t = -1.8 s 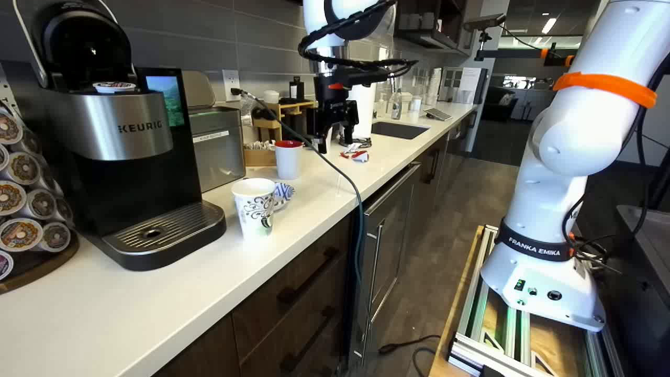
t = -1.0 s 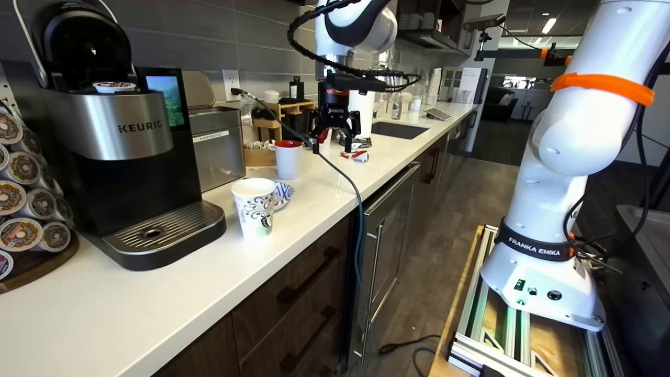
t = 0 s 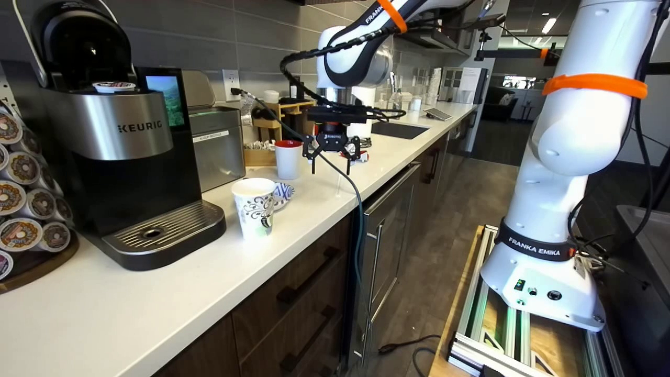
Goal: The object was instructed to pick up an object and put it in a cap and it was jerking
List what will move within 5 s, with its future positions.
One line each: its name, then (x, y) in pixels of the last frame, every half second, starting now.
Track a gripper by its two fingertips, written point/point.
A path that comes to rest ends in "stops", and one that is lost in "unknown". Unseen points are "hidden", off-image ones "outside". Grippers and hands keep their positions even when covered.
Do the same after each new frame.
white plastic utensil: (338, 187) (338, 187) (338, 187) (338, 187) (338, 187) (338, 187) (338, 187) (338, 187) (337, 187) (335, 187) (321, 171)
gripper: (347, 174)/(315, 174) (344, 186)/(314, 184) (341, 192)/(313, 188) (353, 194)/(326, 190) (352, 190)/(330, 187) (347, 187)/(328, 185) (347, 191)/(328, 190) (343, 195)/(328, 193) (340, 195)/(328, 193) (333, 194)/(333, 194) (325, 187)/(324, 187)

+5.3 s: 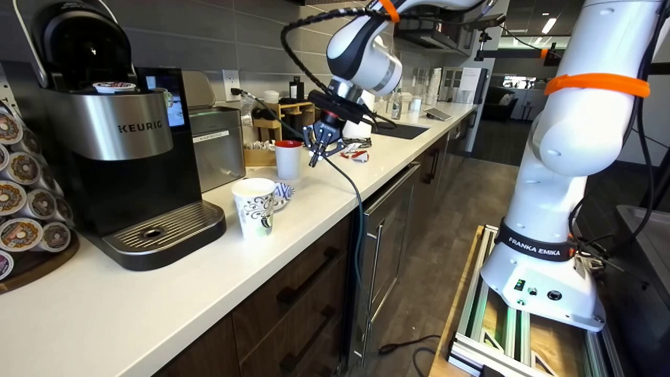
white plastic utensil: (313, 160) (304, 132) (298, 121) (297, 119) (300, 118) (302, 118) (302, 118) (298, 119) (295, 121) (292, 129) (291, 141)
gripper: (313, 167)/(312, 167) (310, 132)/(309, 132) (315, 123)/(314, 123) (317, 101)/(316, 100) (334, 73)/(333, 72) (324, 90)/(323, 89) (316, 94)/(315, 93) (312, 93)/(311, 92) (302, 93)/(301, 93) (294, 100)/(291, 98) (299, 105)/(287, 95)

